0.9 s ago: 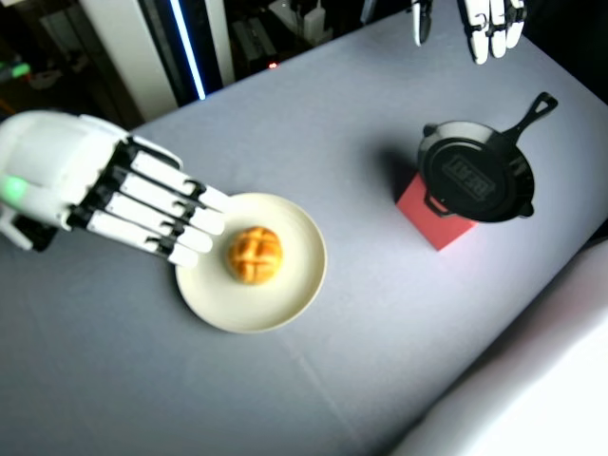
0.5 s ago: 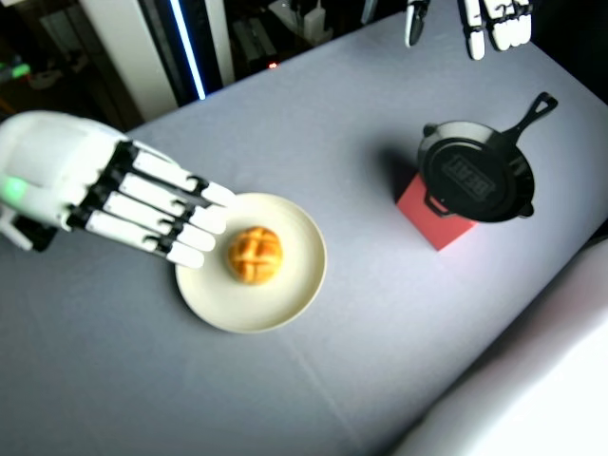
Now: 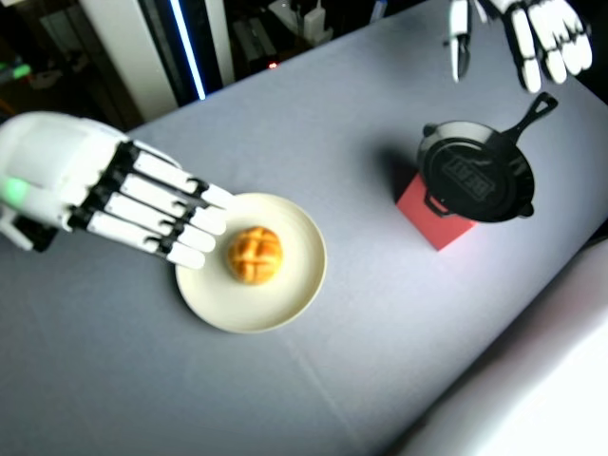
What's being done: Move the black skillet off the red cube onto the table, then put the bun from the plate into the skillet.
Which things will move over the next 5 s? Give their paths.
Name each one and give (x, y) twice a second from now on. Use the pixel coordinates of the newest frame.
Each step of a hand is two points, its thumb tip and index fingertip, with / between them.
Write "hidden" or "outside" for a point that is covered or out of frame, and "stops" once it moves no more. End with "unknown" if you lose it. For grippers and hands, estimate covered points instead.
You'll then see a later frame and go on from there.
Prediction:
black skillet: (480, 168) (480, 168) (480, 168) (480, 167) (476, 165) (472, 165) (422, 132) (372, 98) (351, 101) (344, 114) (341, 119)
right robot hand: (457, 81)/(533, 91) (483, 121)/(555, 155) (494, 135)/(543, 164) (498, 136)/(523, 149) (492, 132)/(514, 142) (487, 123)/(509, 130) (452, 97)/(472, 106) (417, 70)/(435, 81) (401, 84)/(418, 92) (394, 90)/(408, 102) (388, 88)/(400, 104)

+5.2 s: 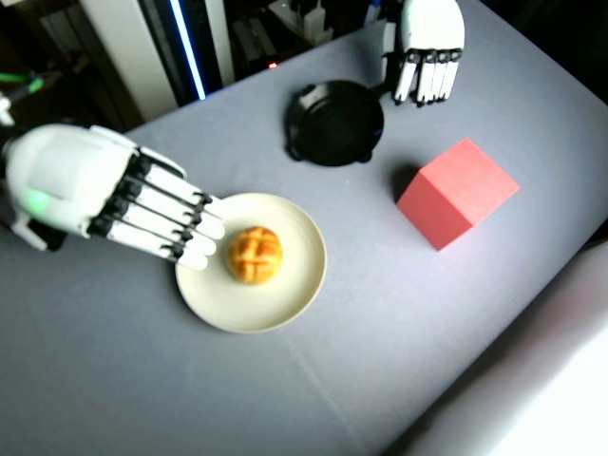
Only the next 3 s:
golden bun: (255, 255) (255, 255) (256, 254) hidden hidden hidden (335, 128)
left robot hand: (184, 177)/(225, 209) (191, 190)/(243, 216) (218, 218)/(272, 238) (236, 232)/(276, 247) (260, 203)/(296, 211) (298, 153)/(338, 155) (336, 103)/(379, 99)
right robot hand: (386, 86)/(397, 104) (376, 74)/(414, 104) (378, 55)/(438, 71) (382, 51)/(448, 56) (391, 45)/(459, 51) (403, 33)/(478, 41) (415, 21)/(498, 30)

